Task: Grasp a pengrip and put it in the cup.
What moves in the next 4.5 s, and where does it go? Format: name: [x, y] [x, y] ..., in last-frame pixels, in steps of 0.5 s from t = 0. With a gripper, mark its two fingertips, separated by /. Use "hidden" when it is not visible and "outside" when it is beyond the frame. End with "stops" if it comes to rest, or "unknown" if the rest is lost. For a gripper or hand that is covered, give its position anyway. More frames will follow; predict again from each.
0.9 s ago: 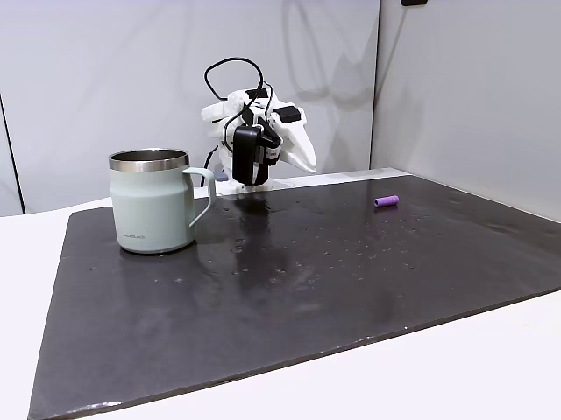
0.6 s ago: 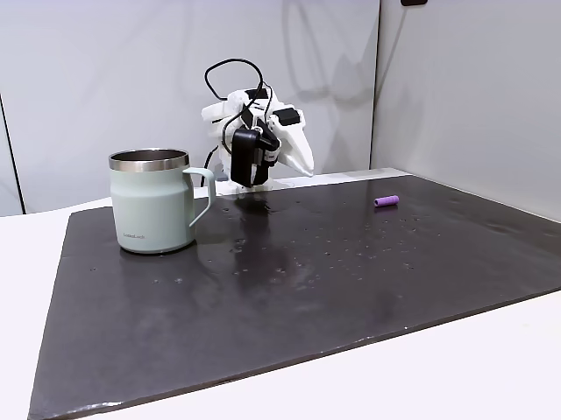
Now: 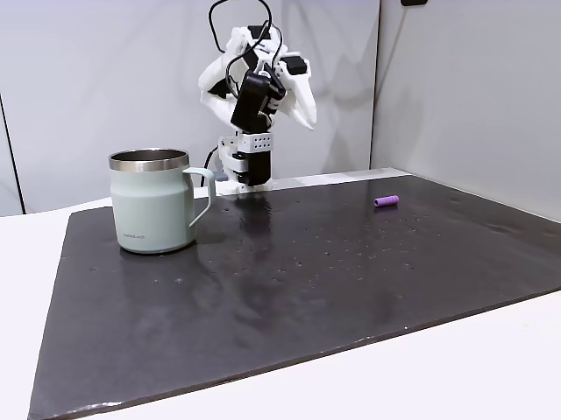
purple pen grip: [386, 201] [386, 201] [386, 201] [386, 201] [386, 201] [383, 200] [387, 148] [334, 114] [246, 98] [178, 108]
white robot gripper: [315, 124]/[312, 129] [364, 118]/[360, 122] [397, 146]/[375, 148] [391, 189]/[368, 181] [395, 208]/[373, 197] [384, 203]/[377, 199] [387, 150]/[379, 147] [330, 116]/[327, 113] [239, 100]/[245, 96] [170, 109]/[181, 105]

